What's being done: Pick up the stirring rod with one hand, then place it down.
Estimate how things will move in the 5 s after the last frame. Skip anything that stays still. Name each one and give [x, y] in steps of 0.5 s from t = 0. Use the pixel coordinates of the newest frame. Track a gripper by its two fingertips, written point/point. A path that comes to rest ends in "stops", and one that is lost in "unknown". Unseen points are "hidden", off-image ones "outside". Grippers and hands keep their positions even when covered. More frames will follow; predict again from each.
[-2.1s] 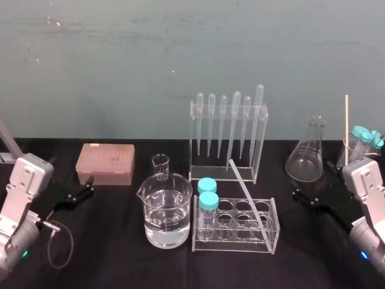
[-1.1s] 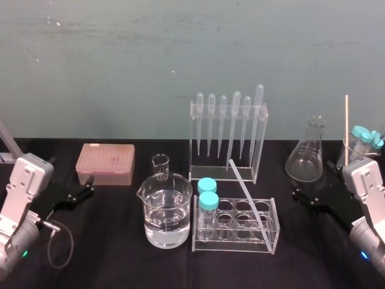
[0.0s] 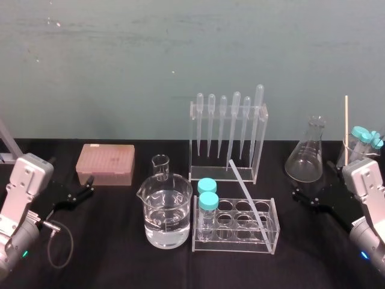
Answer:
translucent white stirring rod: [251, 205] [251, 205] [251, 205] [251, 205] [251, 205] [251, 205] [252, 201] [254, 192] [260, 168] [270, 155] [277, 148]
robot's right gripper: [292, 180]/[325, 163] [288, 144]/[325, 125] [232, 158]/[261, 134] [216, 183]/[238, 167] [216, 183]/[238, 167] [219, 180]/[234, 169] [226, 176]/[230, 173] [228, 176]/[230, 174] [242, 117]/[245, 115] [265, 100]/[268, 98] [268, 115]/[270, 113]

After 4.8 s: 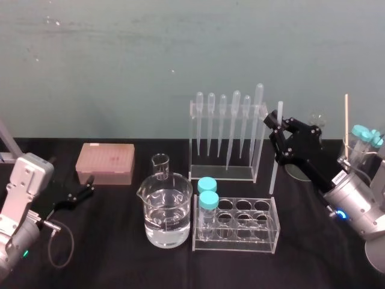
translucent white stirring rod: [277, 148] [276, 147] [276, 146] [276, 146] [276, 146] [276, 146] [276, 146] [276, 146] [276, 146] [273, 154] [270, 162]

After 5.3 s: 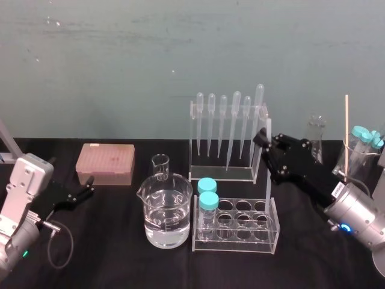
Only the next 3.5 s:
translucent white stirring rod: [268, 166] [263, 179] [257, 193] [253, 198] [252, 203] stops
robot's right gripper: [256, 134]/[258, 132] [245, 153]/[247, 151] [236, 169]/[238, 167] [236, 169]/[238, 166] [229, 172]/[240, 160] [225, 177]/[245, 155] [262, 123]/[291, 104] [289, 163]/[319, 153]

